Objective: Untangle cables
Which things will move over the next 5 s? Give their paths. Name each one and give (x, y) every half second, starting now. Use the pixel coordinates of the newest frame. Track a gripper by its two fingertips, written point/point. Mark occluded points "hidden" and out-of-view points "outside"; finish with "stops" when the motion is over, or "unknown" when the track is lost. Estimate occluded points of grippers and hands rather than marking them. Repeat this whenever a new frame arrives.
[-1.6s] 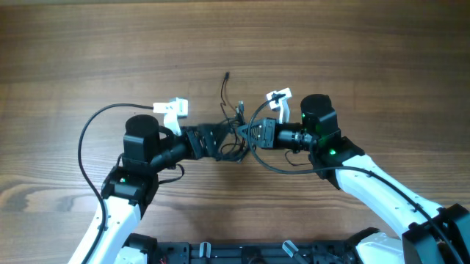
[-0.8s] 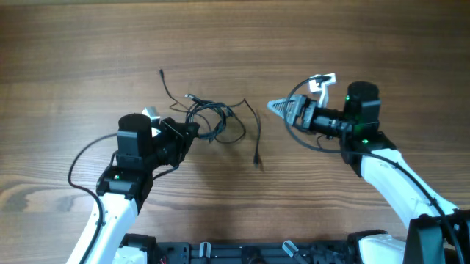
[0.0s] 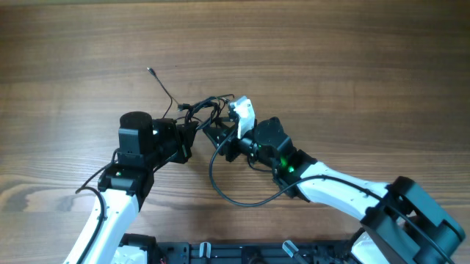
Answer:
thick black cable: (202, 114) (199, 114) (195, 115) (194, 112) (200, 97) (194, 90) (203, 98) (213, 107) (199, 113) (193, 101) (200, 96)
thin black cable: (187, 105) (185, 105) (182, 105) (186, 105) (209, 105) (204, 105) (208, 108) (213, 110) (203, 128) (200, 123) (202, 119)
thin black USB cable: (214, 116) (214, 117) (213, 118) (215, 119) (223, 117) (213, 107) (219, 111) (224, 116) (214, 126) (211, 120) (217, 115)
robot's left gripper: (197, 124)/(196, 124) (186, 119)/(186, 119) (180, 117)/(180, 117) (181, 118)/(181, 118) (189, 87)/(189, 86) (177, 80)/(177, 80) (204, 91)/(204, 91) (219, 96)/(219, 96) (179, 88)/(179, 88) (164, 60)/(164, 60) (197, 77)/(197, 77)
robot's right gripper: (205, 128)/(216, 120) (252, 131)/(252, 131) (225, 146)/(241, 136) (198, 127)/(199, 126) (250, 140)/(251, 139) (224, 148)/(228, 129) (211, 127)/(226, 120) (226, 110)/(232, 106) (224, 157)/(224, 157) (258, 159)/(266, 153) (235, 127)/(263, 116)

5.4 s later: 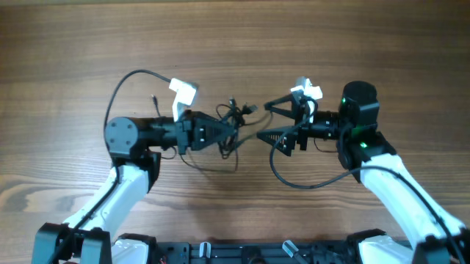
thick black cable: (231, 128) (256, 126) (262, 111) (249, 105) (226, 94) (214, 92) (207, 86) (198, 55) (205, 41) (201, 42) (194, 44)
thin black cable: (211, 141) (231, 148) (240, 144) (230, 138) (219, 123) (212, 117) (208, 111) (212, 86) (220, 74) (218, 73) (213, 73)
thin black USB cable: (236, 133) (257, 135) (266, 129) (255, 122) (241, 113) (233, 110) (225, 103) (214, 74) (216, 62) (212, 63) (205, 63)
robot's left gripper: (232, 129)/(232, 129) (259, 133)/(258, 137) (257, 114)/(274, 112) (246, 99)/(246, 99) (215, 77)/(215, 77) (212, 88)/(212, 88) (188, 73)/(188, 73) (188, 39)/(188, 39) (193, 24)/(193, 24) (191, 26)/(191, 26) (166, 26)/(166, 26)
robot's right gripper: (258, 134)/(265, 107) (262, 121)/(262, 121) (279, 109)/(279, 109) (269, 120)/(279, 124) (234, 132)/(238, 130) (251, 112)/(252, 109) (224, 151)/(246, 138) (237, 164)/(269, 146) (196, 148)/(215, 127) (192, 112)/(197, 106) (208, 121)/(208, 121)

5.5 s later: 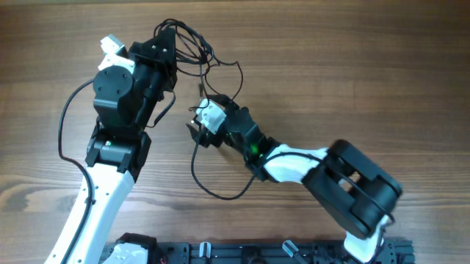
thick black cable: (187, 46) (187, 52) (210, 97) (211, 102) (210, 101) (209, 100) (207, 93) (206, 84) (203, 85) (194, 91) (191, 91)
thin black cable: (208, 73) (211, 75) (247, 91) (240, 91) (243, 92) (235, 102) (229, 105) (227, 107) (233, 108) (244, 115) (255, 125)
thin black USB cable: (199, 64) (200, 69) (223, 111) (225, 114) (223, 114) (220, 114) (216, 108) (215, 102) (215, 101) (213, 105) (212, 103)
robot's left gripper: (171, 31)/(171, 31) (163, 31)/(163, 31) (211, 82)/(211, 82) (214, 86)/(214, 86) (212, 84)/(212, 84) (211, 84)/(211, 83) (202, 75)/(202, 75) (187, 68)/(187, 68) (183, 66)/(183, 66) (197, 82)/(197, 82) (168, 71)/(168, 71)
robot's right gripper: (188, 123)/(207, 96) (213, 123)/(213, 123) (280, 89)/(280, 89) (255, 69)/(255, 69) (265, 69)/(265, 69) (234, 92)/(234, 92) (217, 101)/(241, 97) (213, 144)/(237, 117) (275, 127)/(282, 125) (251, 126)/(266, 104) (286, 92)/(318, 81)

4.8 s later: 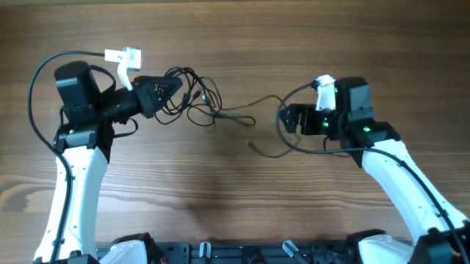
thick black cable: (189, 95) (194, 85) (247, 89) (235, 112) (241, 119) (239, 120) (236, 121) (236, 122) (232, 121) (228, 117) (223, 113)
thin black cable: (250, 120) (262, 133) (290, 154) (285, 167) (288, 173) (289, 174) (289, 174) (289, 174) (301, 156) (319, 127) (338, 98)
thin black USB cable: (211, 107) (214, 96) (258, 102) (246, 127) (261, 131) (266, 131) (267, 131) (265, 131) (257, 130) (247, 128) (237, 125)
robot's left gripper: (181, 81)/(181, 81) (191, 69)/(191, 69) (205, 87)/(207, 88) (172, 98)/(179, 95) (163, 101)/(189, 89) (171, 111)/(195, 94) (184, 112)/(210, 96) (185, 122)/(209, 102) (189, 123)/(213, 103) (228, 123)/(246, 120) (163, 125)/(163, 125)
robot's right gripper: (279, 113)/(307, 112) (233, 109)/(257, 80) (253, 94)/(254, 93) (254, 93)/(255, 92) (258, 88)/(290, 80) (232, 103)/(247, 100) (229, 101)/(249, 101) (235, 97)/(244, 98) (237, 69)/(238, 69) (292, 41)/(292, 40) outside

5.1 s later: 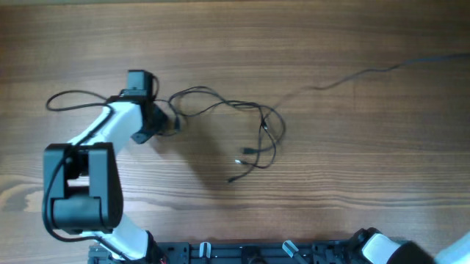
thick black cable: (222, 112) (210, 105) (207, 104) (207, 104) (215, 101) (215, 101) (219, 102) (215, 108) (211, 111) (211, 111) (213, 119)
thin black cable: (342, 92) (338, 123) (312, 143) (305, 147) (461, 119) (443, 135) stops
thin black USB cable: (235, 125) (231, 120) (231, 120) (231, 120) (232, 108) (232, 108) (236, 108) (238, 108) stops
robot's left gripper: (149, 130)/(149, 130) (144, 124)/(145, 123) (154, 120)/(156, 117) (154, 120)/(157, 117) (155, 121)/(157, 119) (155, 122)/(158, 119) (198, 126)/(199, 126) (167, 114)/(201, 105) (88, 133)/(99, 97) (88, 152)/(96, 115) (135, 130)/(155, 100)
robot's right gripper: outside (390, 49)/(391, 49) (296, 122)/(323, 141) (307, 122)/(307, 122) outside outside (310, 62)/(335, 70) (261, 77)/(289, 76) (172, 148)/(186, 120) (160, 149)/(161, 149) (213, 97)/(214, 97)

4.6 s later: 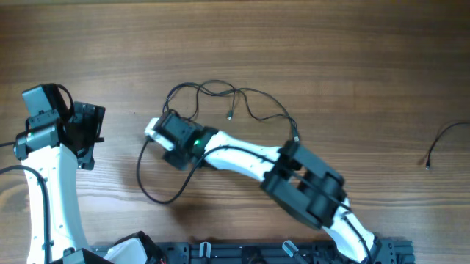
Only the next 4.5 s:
thick black cable: (211, 111) (213, 121) (213, 122) (214, 124) (214, 125) (234, 99) (195, 123) (195, 123) (206, 120) (219, 114)
thin black USB cable: (238, 108) (242, 109) (245, 108) (249, 110) (253, 112) (269, 75) (316, 117) (295, 125) stops
robot's left gripper: (89, 153)/(98, 116) (152, 126)/(175, 99) (159, 116)/(186, 96) (159, 117)/(186, 97) (187, 123)/(205, 94) (188, 117)/(198, 100) (116, 137)/(116, 137) (183, 121)/(204, 95) (199, 117)/(206, 85) (202, 97)/(202, 97)
robot's right gripper: (171, 149)/(171, 149) (220, 97)/(221, 96) (223, 84)/(244, 70) (236, 87)/(236, 87) (234, 93)/(234, 93) (346, 14)/(347, 13) (443, 33)/(443, 33) (320, 80)/(341, 86) (309, 81)/(332, 86) (302, 98)/(329, 117)

